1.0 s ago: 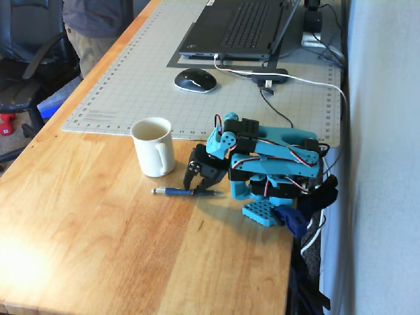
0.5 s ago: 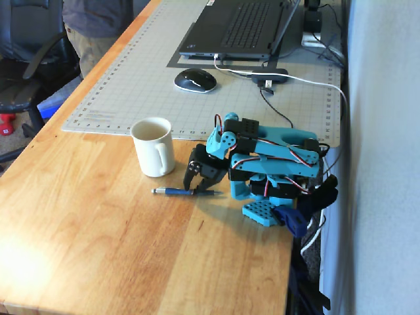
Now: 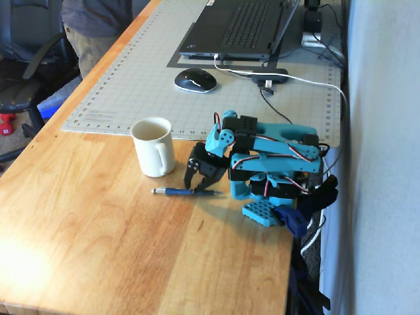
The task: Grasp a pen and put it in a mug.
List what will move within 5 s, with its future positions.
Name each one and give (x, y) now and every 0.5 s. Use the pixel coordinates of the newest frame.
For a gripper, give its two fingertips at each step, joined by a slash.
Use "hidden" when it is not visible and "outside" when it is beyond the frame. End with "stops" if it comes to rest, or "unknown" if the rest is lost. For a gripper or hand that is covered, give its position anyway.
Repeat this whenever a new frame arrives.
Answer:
blue pen: (187, 192) (187, 192) (187, 192) (189, 190) (194, 189) (190, 191) (190, 192) (167, 193) (131, 157) (106, 97) (120, 91)
gripper: (192, 193)/(189, 191) (192, 191)/(190, 188) (187, 195)/(186, 185) (195, 198)/(195, 187) (197, 199)/(196, 188) (197, 198)/(197, 194) (196, 198)/(196, 194) (177, 206)/(175, 202) (123, 155)/(122, 150) (97, 97)/(99, 93) (120, 97)/(122, 93)

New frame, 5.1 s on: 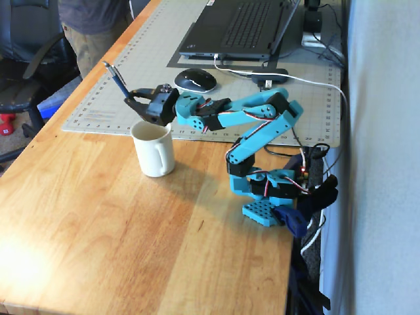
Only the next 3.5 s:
blue pen: (125, 92) (136, 114) (148, 135) (148, 138) stops
gripper: (124, 99)/(127, 95) (130, 117)/(132, 113) (128, 114)/(138, 98) (121, 117)/(124, 109) (137, 133)/(137, 133) (170, 173)/(170, 173) (193, 188)/(193, 188) (194, 189)/(194, 189)

